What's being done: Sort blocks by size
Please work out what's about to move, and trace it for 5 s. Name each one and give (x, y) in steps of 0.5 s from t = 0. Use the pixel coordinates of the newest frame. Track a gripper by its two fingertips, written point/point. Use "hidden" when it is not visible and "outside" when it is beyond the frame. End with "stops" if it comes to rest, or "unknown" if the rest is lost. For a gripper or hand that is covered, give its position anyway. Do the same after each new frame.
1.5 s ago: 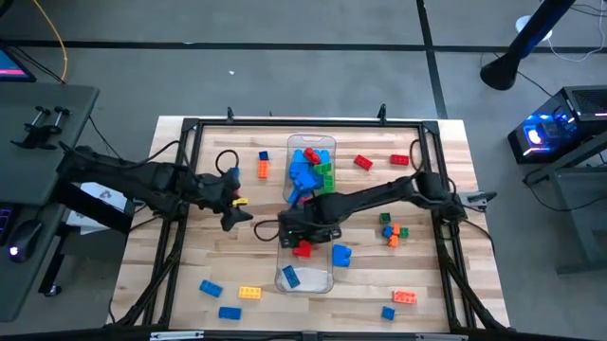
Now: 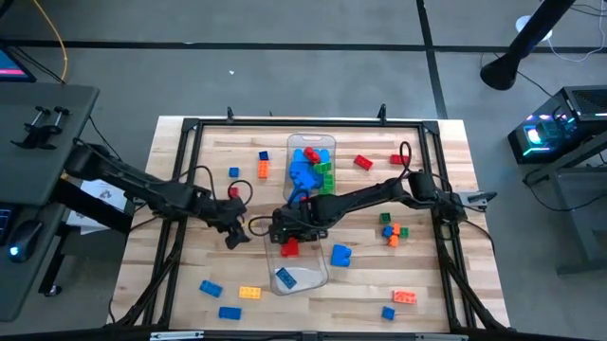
clear plastic tray: (295, 254) (297, 252) (300, 250) (303, 248) (303, 248) (304, 248) (304, 248) (304, 248) (305, 248) (315, 245) (315, 240)
large red block: (290, 246) (293, 243) (295, 240) (298, 237) (300, 235) (303, 233) (304, 232) (304, 232) (305, 232) (311, 231) (310, 236)
large blue block: (341, 256) (341, 256) (341, 256) (341, 256) (342, 256) (342, 256) (342, 256) (342, 256) (342, 256) (349, 254) (353, 252)
blue rectangular brick: (285, 278) (290, 275) (294, 272) (298, 270) (300, 270) (301, 270) (303, 270) (303, 270) (303, 270) (315, 268) (323, 261)
robot's left gripper: (243, 229)/(249, 240) (259, 233)/(263, 247) (265, 227)/(270, 241) stops
robot's right gripper: (283, 241)/(298, 240) (283, 241)/(298, 239) (282, 240)/(297, 237) (267, 241)/(282, 238) (296, 230)/(311, 224) (297, 230)/(305, 220) (289, 228)/(298, 218) (289, 239)/(303, 221) (293, 237)/(305, 216) (302, 237)/(314, 217) (304, 237)/(314, 222)

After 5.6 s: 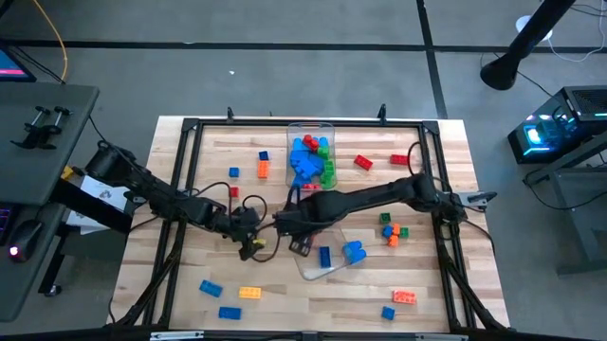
large red block: (307, 237) hidden (313, 158) stops
robot's left gripper: (257, 235)/(261, 249) (263, 223)/(265, 236) (258, 200)/(263, 210) (256, 232)/(261, 244) (266, 233)/(272, 246) (276, 215)/(283, 226) (284, 202)/(292, 214) (275, 220)/(281, 232) (275, 220)/(282, 232) (269, 210)/(276, 223) (260, 214)/(265, 226)
robot's right gripper: (303, 235)/(309, 220) (301, 163)/(313, 154) (303, 167)/(322, 153) (340, 203)/(355, 183) (356, 227)/(367, 222) (351, 240)/(352, 240) (342, 251)/(342, 251) (361, 231)/(361, 231) (341, 216)/(341, 216) (350, 219)/(350, 219) (353, 255)/(361, 250)

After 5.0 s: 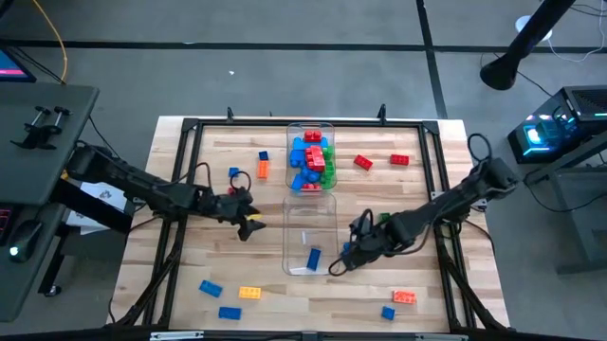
large blue block: (353, 251) hidden hidden hidden hidden (320, 148) (300, 162) (296, 175) stops
robot's left gripper: (260, 214)/(265, 226) (259, 213)/(265, 225) (259, 213)/(265, 225) (259, 212)/(265, 224) (259, 213)/(265, 225) (258, 186)/(262, 198) (245, 175)/(252, 187) (216, 254)/(216, 268) (208, 281)/(203, 301) (215, 285)/(210, 305) (228, 257)/(228, 263)
robot's right gripper: (353, 255)/(361, 250) (348, 260)/(366, 247) (343, 261)/(361, 249) (358, 249)/(371, 242) (370, 228)/(384, 219) (313, 156)/(325, 153) (301, 158)/(314, 156) (325, 179)/(338, 170) (333, 190)/(346, 178) (334, 190)/(347, 179) (334, 196)/(347, 184)

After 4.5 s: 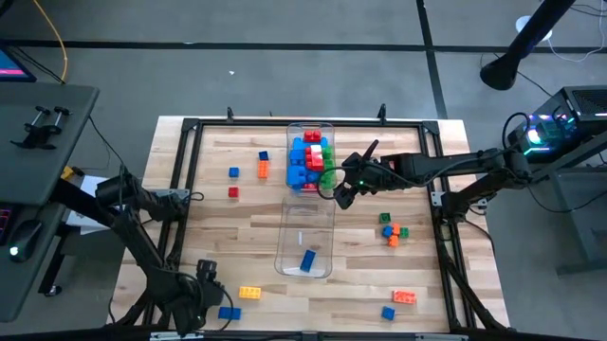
small dark blue block: (264, 155) (264, 155) (264, 155) (264, 155) (264, 155) hidden hidden hidden hidden (274, 162) (293, 230)
robot's left gripper: (215, 285)/(210, 305) (228, 257)/(228, 263) (295, 220)/(296, 226) (304, 217)/(305, 234) (257, 133)/(269, 138) (262, 146)/(271, 156) (260, 145)/(265, 158) (259, 150)/(262, 163) (260, 156)/(261, 159) (273, 162)/(274, 164) (296, 227)/(296, 235)
robot's right gripper: (334, 190)/(347, 179) (334, 196)/(347, 184) (337, 201)/(351, 190) (338, 202)/(352, 192) (338, 198)/(353, 190) (338, 195)/(353, 188) stops

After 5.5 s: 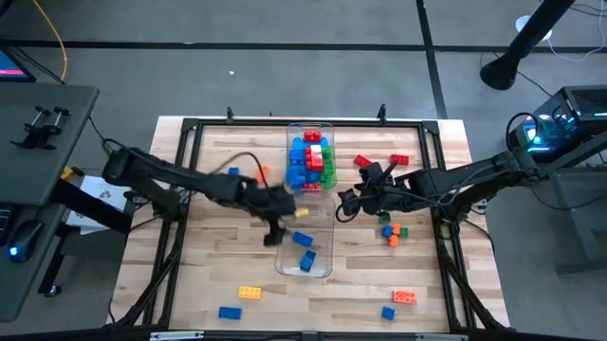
orange rectangular brick: (262, 174) (263, 174) (264, 174) (269, 184) (281, 211) (300, 226) (303, 218) stops
red rectangular brick: (363, 162) (363, 162) (363, 162) (363, 162) (363, 162) (363, 162) (363, 162) (363, 162) (360, 162) (352, 164) (331, 200)
robot's left gripper: (293, 214)/(293, 233) (251, 170)/(263, 176) (254, 173)/(268, 179) (262, 176)/(266, 179) (281, 199)/(281, 204) (301, 226)/(301, 241) (282, 179)/(286, 197) (256, 150)/(263, 166) (260, 131)/(266, 146) (254, 104)/(261, 117) (264, 103)/(275, 113)
robot's right gripper: (339, 193)/(354, 186) (340, 192)/(355, 184) (340, 190)/(355, 183) (340, 190)/(355, 183) (343, 190)/(359, 183) (347, 188)/(364, 181) (356, 162)/(372, 154) (356, 171)/(368, 159) (356, 173)/(365, 164) (363, 166)/(367, 160) (320, 209)/(321, 202)

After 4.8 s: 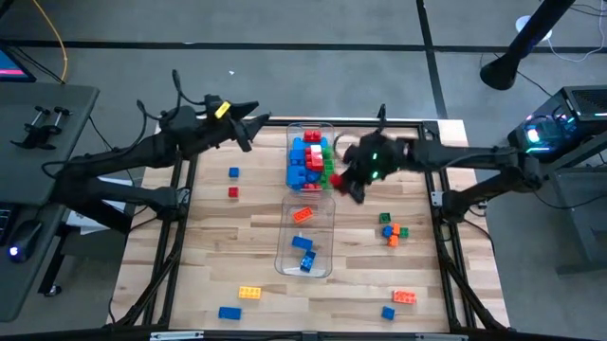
red rectangular brick: (339, 182) (319, 226) (316, 235) stops
small green block: (385, 218) (385, 218) (385, 218) (385, 218) hidden hidden (320, 233) (321, 246) (322, 252) stops
robot's left gripper: (259, 103)/(269, 114) (267, 105)/(277, 114) (265, 99)/(274, 108) (265, 99)/(274, 108) (265, 101)/(274, 110) (261, 93)/(271, 103) (267, 102)/(274, 111) (257, 127)/(268, 135) (224, 168)/(241, 169) (227, 172)/(243, 173) (236, 172)/(241, 173)
robot's right gripper: (335, 186)/(338, 180) (313, 228)/(316, 214) (370, 209)/(384, 194) (379, 213)/(398, 210) (376, 222)/(394, 219) (368, 204)/(375, 201) (318, 222)/(321, 215) (324, 192)/(332, 174) (335, 166)/(347, 151) stops

